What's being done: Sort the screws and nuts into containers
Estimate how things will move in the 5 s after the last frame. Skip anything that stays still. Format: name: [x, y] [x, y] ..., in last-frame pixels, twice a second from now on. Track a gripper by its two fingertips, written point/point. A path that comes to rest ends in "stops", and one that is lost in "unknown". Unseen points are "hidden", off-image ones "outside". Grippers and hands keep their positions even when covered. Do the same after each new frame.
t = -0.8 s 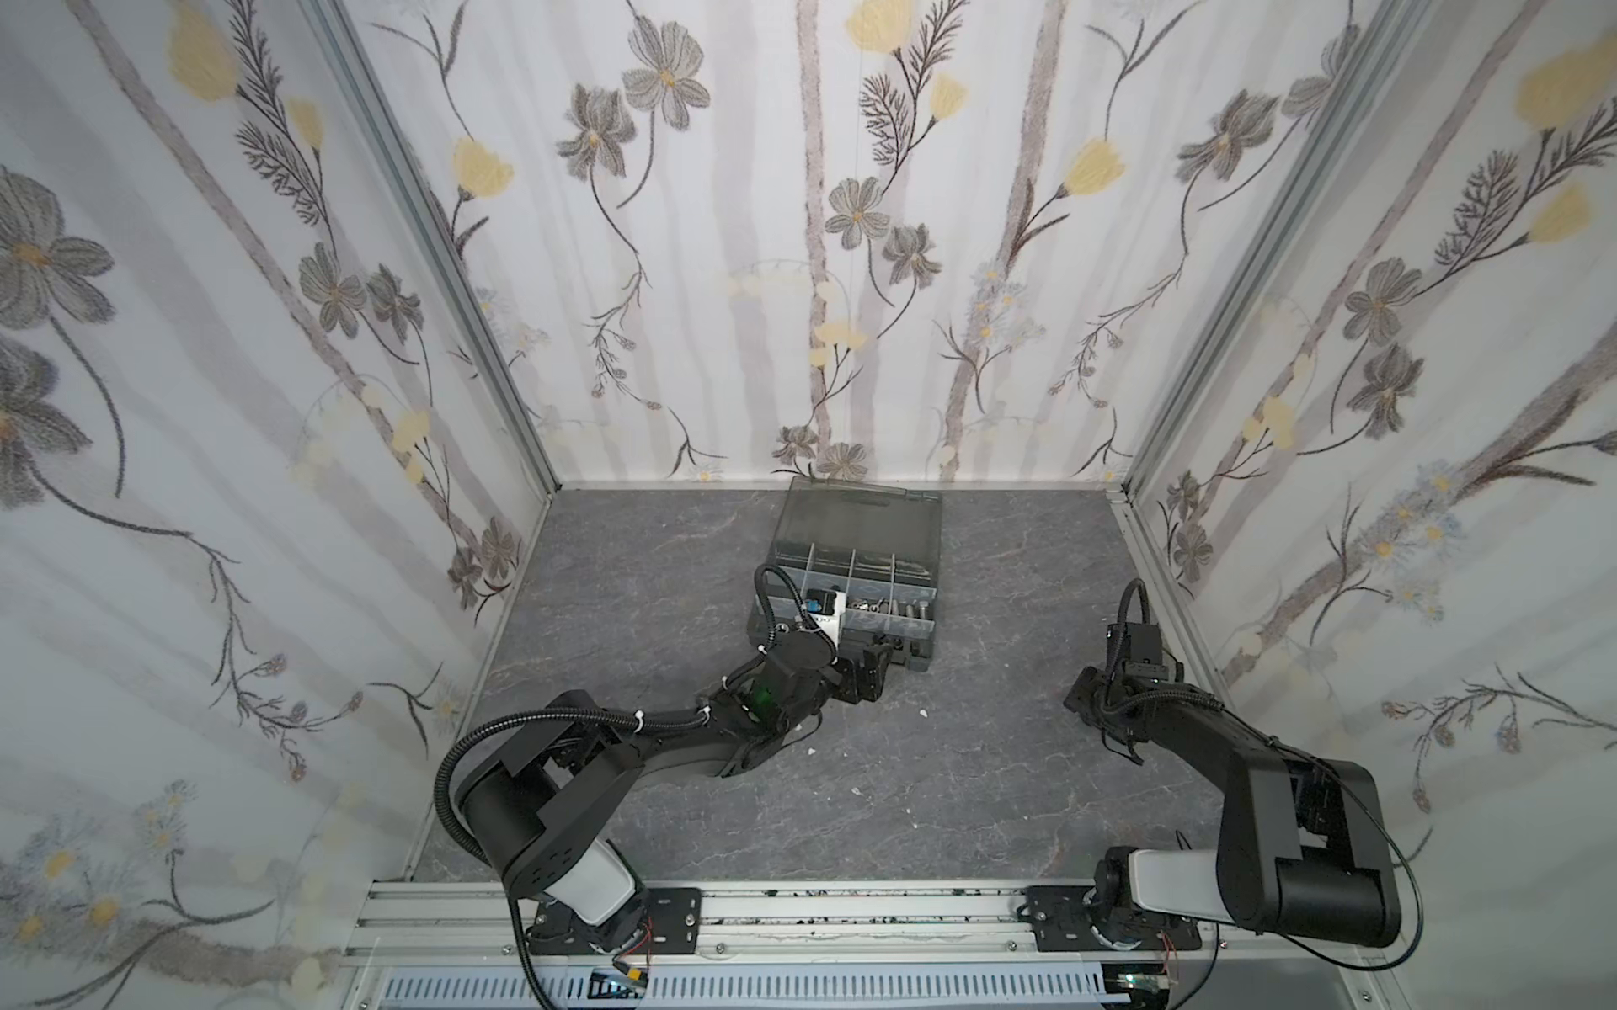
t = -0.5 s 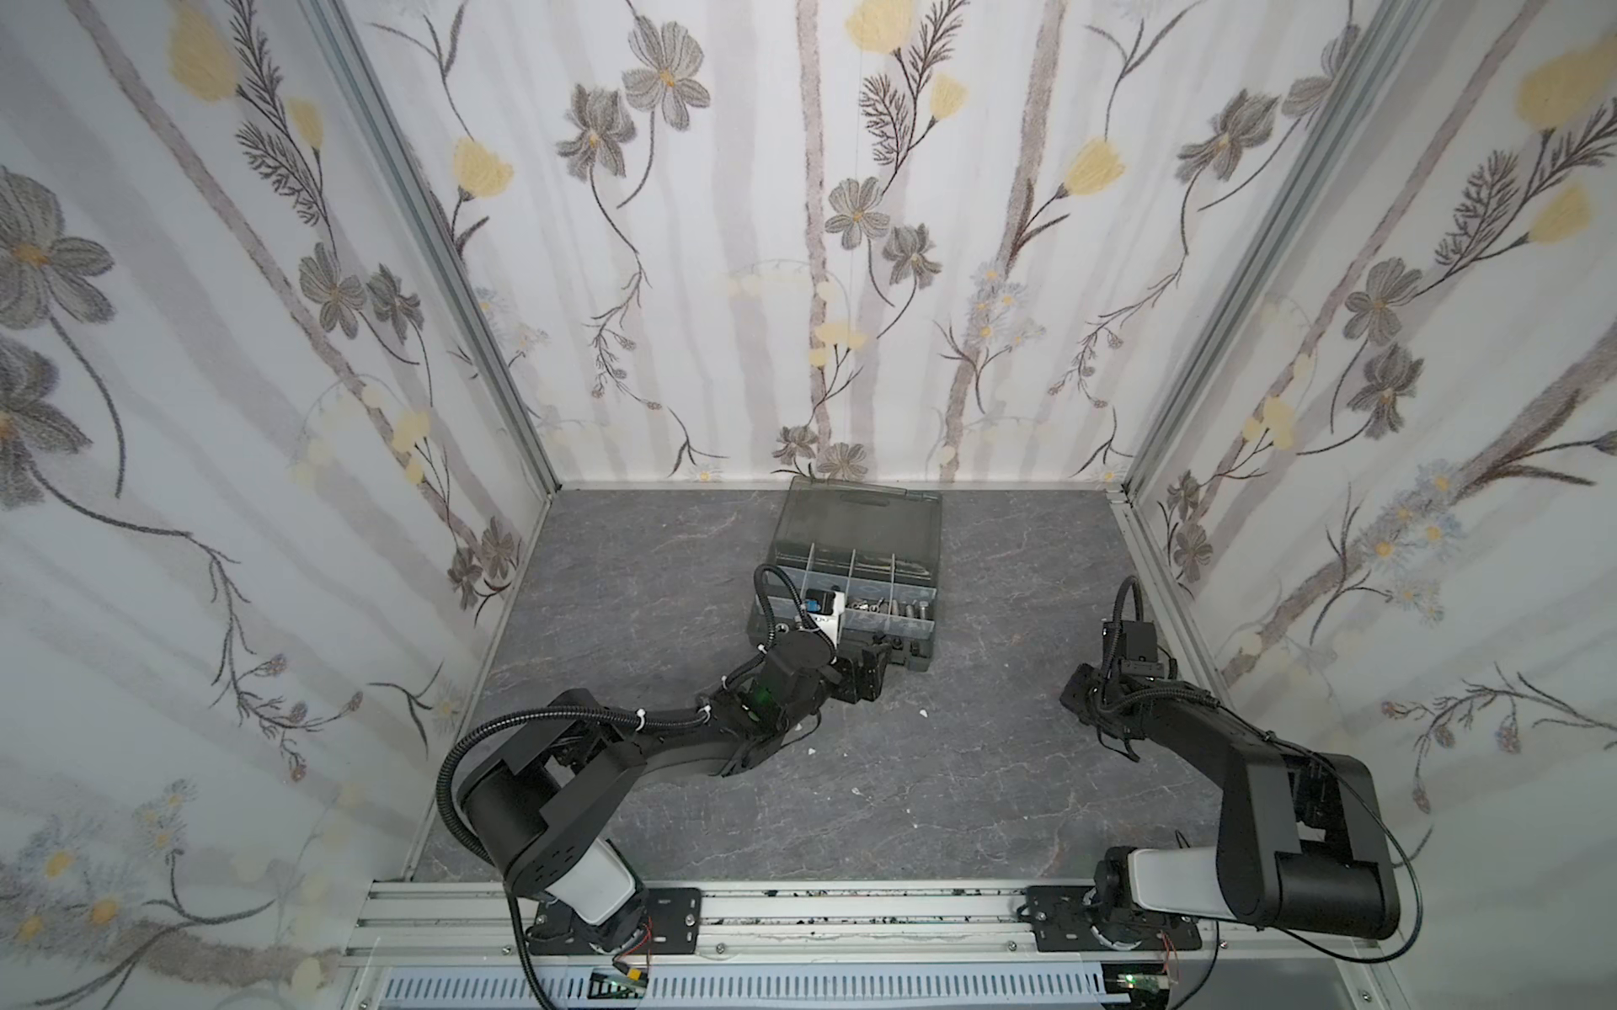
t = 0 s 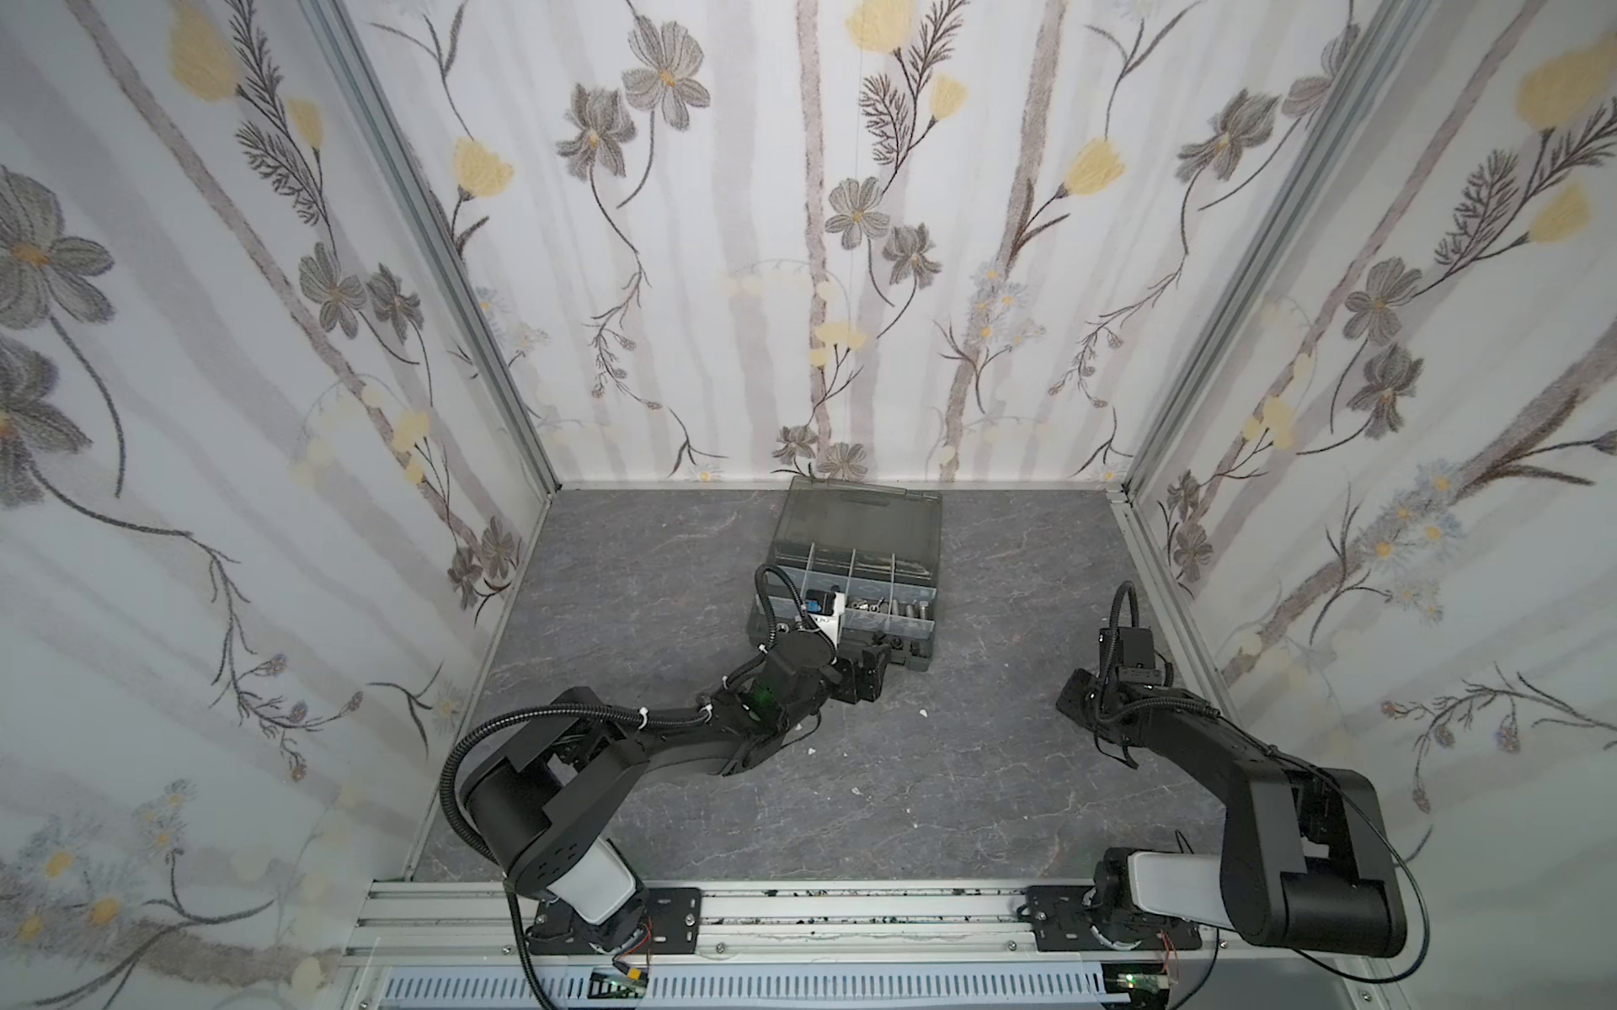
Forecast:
left gripper: [872, 644]/[889, 649] [872, 644]/[889, 649] [871, 644]/[889, 649] [867, 644]/[884, 649] [803, 644]/[836, 651] [763, 651]/[808, 662] [735, 643]/[784, 651] [657, 616]/[712, 614] [632, 609]/[692, 603] [624, 606]/[685, 601] [601, 631]/[664, 626]
right gripper: [1059, 707]/[1066, 697] [1046, 717]/[1054, 707] [1039, 713]/[1046, 703] [1016, 692]/[1021, 682] [930, 649]/[935, 639] [900, 646]/[905, 636] [909, 633]/[919, 617] [1003, 624]/[1023, 609] [1054, 621]/[1096, 629] [1074, 616]/[1129, 626] [1066, 621]/[1127, 629]

